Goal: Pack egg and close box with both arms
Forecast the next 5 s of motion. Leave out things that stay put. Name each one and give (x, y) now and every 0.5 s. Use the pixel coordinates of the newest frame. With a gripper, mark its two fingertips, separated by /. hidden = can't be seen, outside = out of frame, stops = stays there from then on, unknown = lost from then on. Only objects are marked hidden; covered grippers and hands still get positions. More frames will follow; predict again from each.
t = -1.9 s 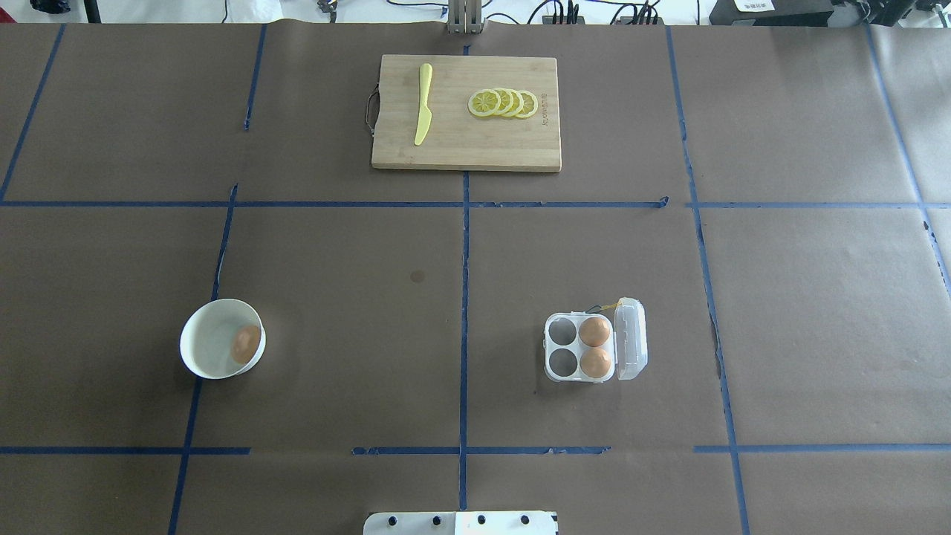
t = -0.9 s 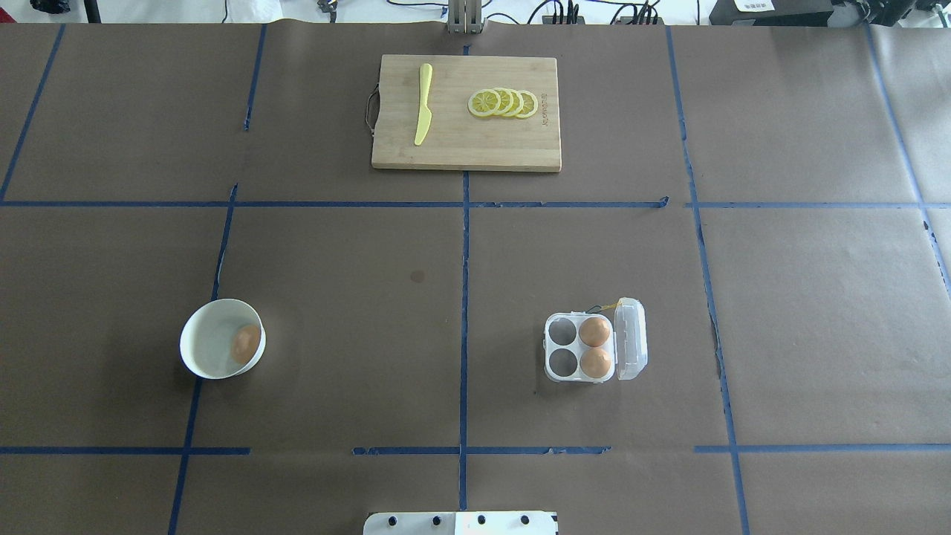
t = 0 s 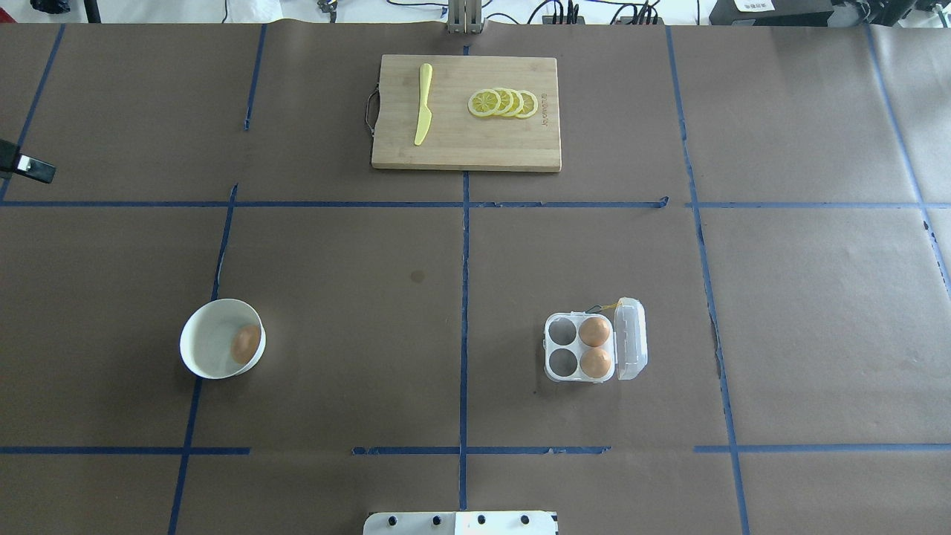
robot's left gripper: (20, 172)/(58, 177) (129, 239)/(180, 233) (172, 297)/(218, 290) (193, 332)/(240, 323) (198, 335)/(246, 326) (204, 340)/(252, 332) (210, 347)/(257, 339) (209, 347)/(256, 339) stops

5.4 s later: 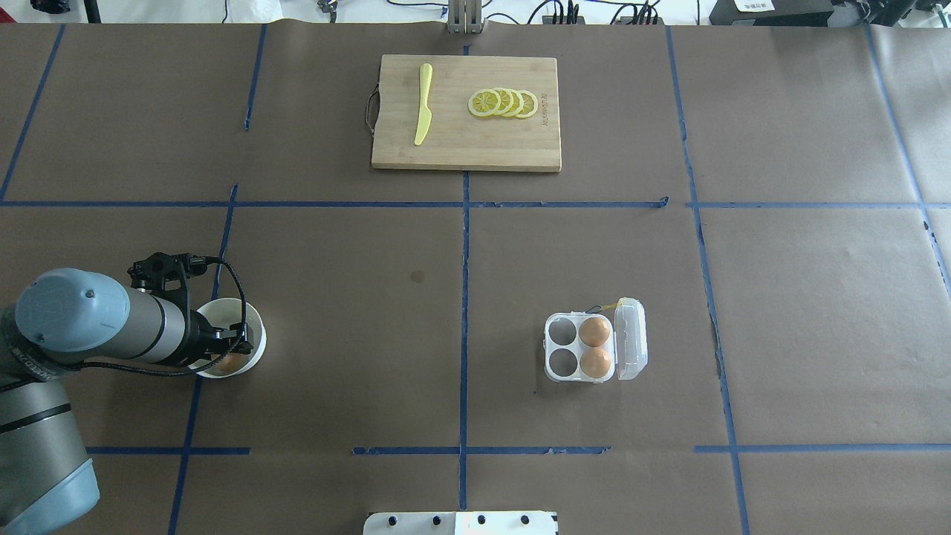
brown egg: (230, 358) (222, 354) (230, 340) (309, 315) (451, 308) (517, 315) (548, 319) (562, 322) (566, 327) stops
robot's left gripper: (215, 351)/(249, 346) (218, 349)/(246, 344) (199, 340)/(229, 334) (296, 307)/(324, 299) (454, 311)/(482, 306) (512, 319)/(538, 320) (548, 321)/(575, 323) (556, 323)/(582, 328) (563, 321)/(593, 327) (542, 308)/(595, 316) (491, 268)/(547, 273)

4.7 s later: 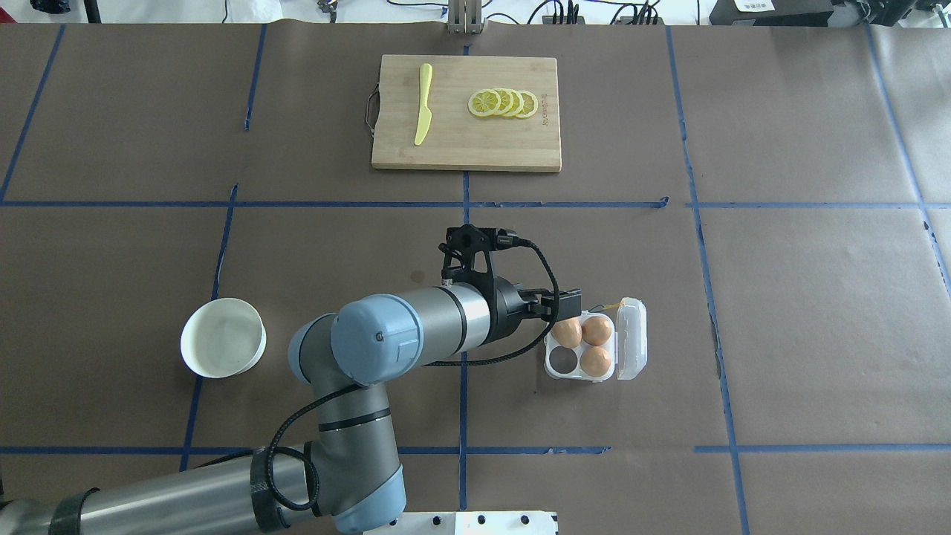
robot's left gripper: (523, 289)/(576, 296) (447, 248)/(503, 251) (337, 175)/(398, 171) (269, 156)/(335, 156) (227, 120)/(296, 123) (217, 118)/(286, 123) (208, 126)/(275, 132) (118, 141)/(182, 159) outside outside outside
robot's right gripper: outside outside (837, 227)/(887, 232) (770, 297)/(786, 300) (734, 346)/(734, 346) (622, 355)/(622, 355) (517, 346)/(517, 346) (451, 325)/(493, 331) (510, 244)/(572, 253) (673, 195)/(735, 189) (898, 178)/outside

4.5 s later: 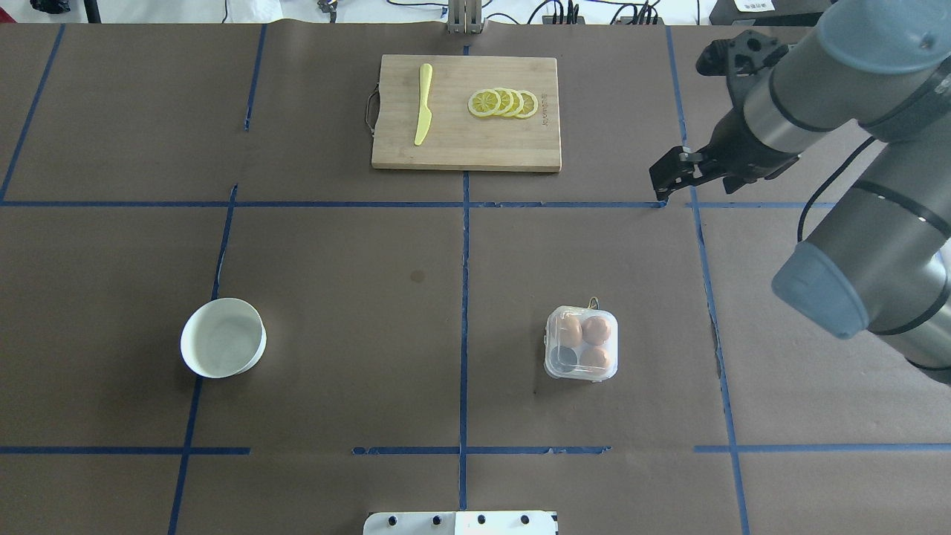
robot's right gripper: (664, 197)/(726, 191) (887, 178)/(944, 159) outside outside outside outside outside outside outside outside outside

